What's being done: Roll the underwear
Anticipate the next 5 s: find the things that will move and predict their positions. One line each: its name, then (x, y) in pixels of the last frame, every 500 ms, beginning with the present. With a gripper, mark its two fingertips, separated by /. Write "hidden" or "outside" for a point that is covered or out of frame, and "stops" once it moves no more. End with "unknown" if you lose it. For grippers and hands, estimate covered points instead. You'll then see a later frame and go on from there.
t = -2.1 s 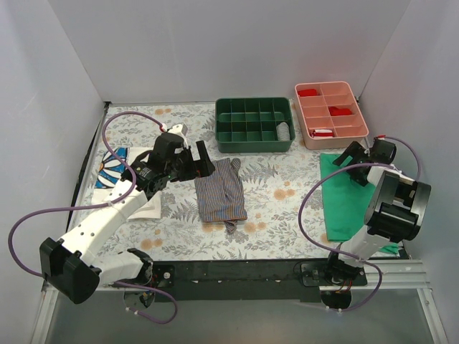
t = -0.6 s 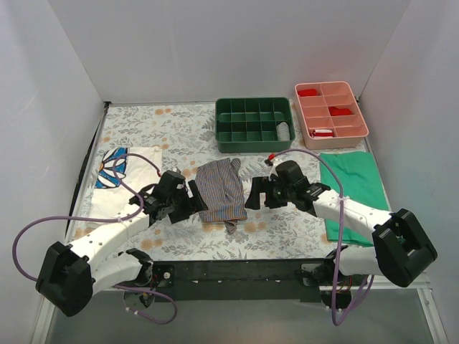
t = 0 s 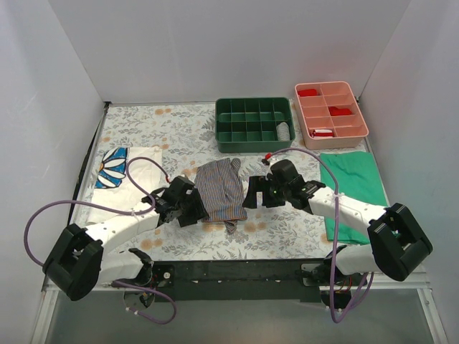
grey striped underwear: (221, 193) (222, 191) (223, 188) (223, 188) (223, 188) (224, 188) (228, 191) (233, 196) (237, 200) (241, 205) (242, 201)
robot's left gripper: (197, 221)/(208, 216) (201, 215)/(202, 214) (203, 188)/(204, 188) (199, 192)/(200, 191) (199, 192)/(200, 191) (198, 192)/(200, 191) (195, 178)/(196, 178) (193, 176)/(195, 175) (192, 189)/(194, 188) (206, 186)/(208, 185) (209, 173)/(211, 172)
robot's right gripper: (243, 204)/(262, 203) (245, 206)/(262, 204) (238, 223)/(251, 220) (225, 225)/(239, 221) (229, 227)/(241, 224) (236, 225)/(236, 225) (264, 207)/(264, 207) (254, 202)/(254, 202) (261, 198)/(261, 198) (282, 187)/(282, 187) (282, 169)/(282, 169)

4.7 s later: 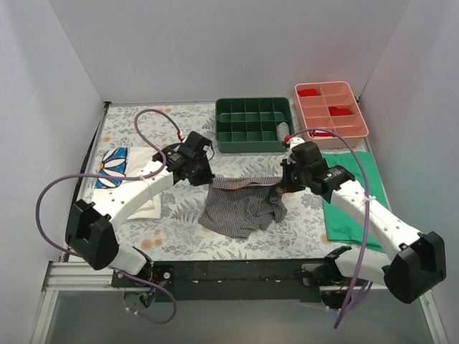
grey striped underwear: (242, 206) (243, 198) (244, 191) (244, 190) (243, 190) (243, 190) (242, 190) (241, 191) (238, 203) (235, 212) (235, 212)
robot's left gripper: (209, 181)/(211, 180) (197, 173)/(215, 167) (191, 183)/(215, 174) (190, 214)/(208, 207) (200, 208)/(202, 208) (201, 207)/(202, 207) (201, 206)/(202, 206) (198, 201)/(199, 200) (183, 206)/(184, 205) (168, 220)/(191, 210) (181, 189)/(205, 184)
robot's right gripper: (282, 184)/(282, 184) (274, 164)/(283, 163) (279, 166)/(297, 164) (279, 203)/(295, 203) (277, 204)/(292, 204) (276, 209)/(285, 207) (274, 209)/(282, 207) (275, 201)/(275, 201) (269, 208)/(269, 208) (283, 229)/(297, 229) (278, 195)/(294, 197)

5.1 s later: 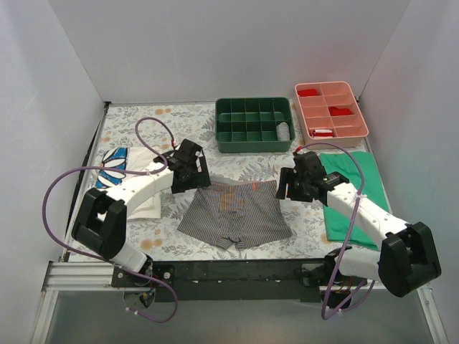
grey striped underwear: (235, 212) (235, 212) (235, 212) (233, 209) (232, 207) (231, 205) (231, 202) (232, 199) (232, 196) (227, 210) (225, 215)
robot's left gripper: (184, 190)/(206, 185) (191, 181)/(204, 177) (197, 181)/(201, 180) (199, 172)/(200, 171) (201, 170)/(202, 169) (202, 166)/(203, 166) (202, 164)/(203, 164) (200, 153)/(201, 153) (182, 159)/(184, 158) (167, 176)/(168, 175) (191, 176)/(192, 175)
robot's right gripper: (277, 196)/(293, 198) (273, 197)/(288, 199) (273, 199)/(288, 200) (275, 204)/(290, 205) (274, 187)/(288, 190) (270, 181)/(278, 183) (273, 180)/(273, 180) (275, 165)/(275, 165) (273, 178)/(273, 178) (273, 189)/(273, 189) (264, 188)/(264, 188)

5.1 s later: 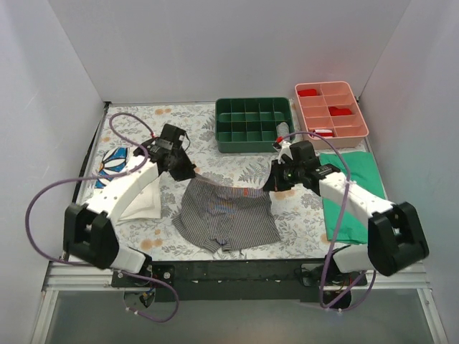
grey striped underwear: (225, 216) (226, 202) (228, 201) (229, 200) (230, 199) (232, 197) (230, 198) (227, 199) (229, 198) stops
robot's left gripper: (193, 175)/(194, 175) (197, 163)/(200, 161) (184, 161)/(205, 150) (190, 192)/(196, 188) (189, 199)/(191, 198) (189, 199)/(190, 198) (191, 169)/(199, 164) (202, 174)/(205, 172) (206, 171)/(207, 170) (206, 167)/(212, 164) (194, 177)/(208, 169)
robot's right gripper: (264, 187)/(264, 187) (266, 174)/(266, 174) (272, 164)/(285, 165) (256, 175)/(256, 175) (259, 180)/(259, 180) (266, 176)/(266, 176) (247, 178)/(247, 178) (245, 206)/(245, 206) (252, 218)/(252, 218) (260, 217)/(260, 217) (250, 187)/(251, 187)

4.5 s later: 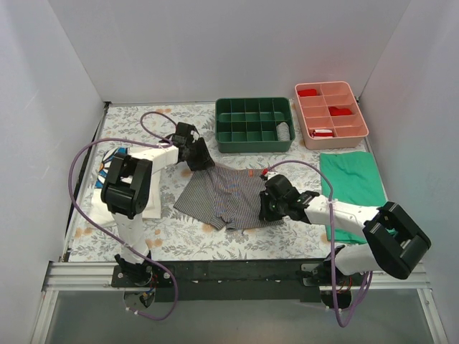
robot's left gripper: (205, 167)/(213, 163) (193, 181)/(206, 173) (190, 205)/(194, 203) (188, 212)/(193, 209) (185, 197)/(203, 186) (185, 216)/(200, 206) (188, 225)/(200, 215) (190, 186)/(213, 175) (239, 165)/(259, 160) (261, 171)/(277, 169) (263, 174)/(276, 172)
robot's right gripper: (260, 217)/(261, 217) (251, 185)/(251, 185) (258, 179)/(258, 179) (259, 177)/(260, 176) (260, 204)/(261, 204) (265, 219)/(266, 219) (267, 219)/(269, 219) (278, 201)/(288, 201) (290, 210)/(299, 212) (288, 217)/(296, 219) (285, 216)/(293, 218)

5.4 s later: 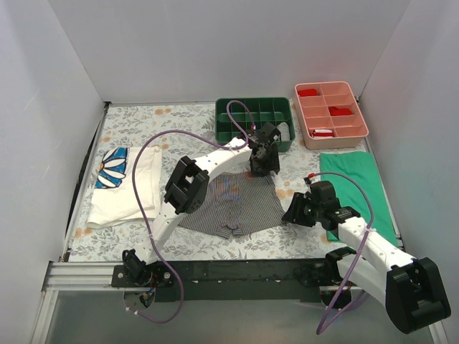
grey striped underwear: (232, 202) (232, 202) (233, 201) (234, 200) (232, 198) (226, 195) (221, 195) (218, 196) stops
robot's left gripper: (263, 176)/(276, 174) (266, 176)/(272, 175) (269, 175)/(270, 175) (271, 169)/(273, 168) (264, 163)/(265, 162) (240, 159)/(241, 159) (222, 160)/(224, 160) (208, 163)/(209, 162) (204, 164)/(205, 163) (203, 170)/(204, 170) (200, 169)/(203, 168)
robot's right gripper: (283, 218)/(291, 220) (282, 218)/(287, 219) (284, 217)/(284, 217) (285, 214)/(285, 214) (273, 212)/(273, 212) (252, 211)/(252, 211) (229, 210)/(229, 210) (211, 213)/(211, 213) (204, 217)/(204, 217) (197, 217)/(197, 217) (192, 214)/(192, 214)

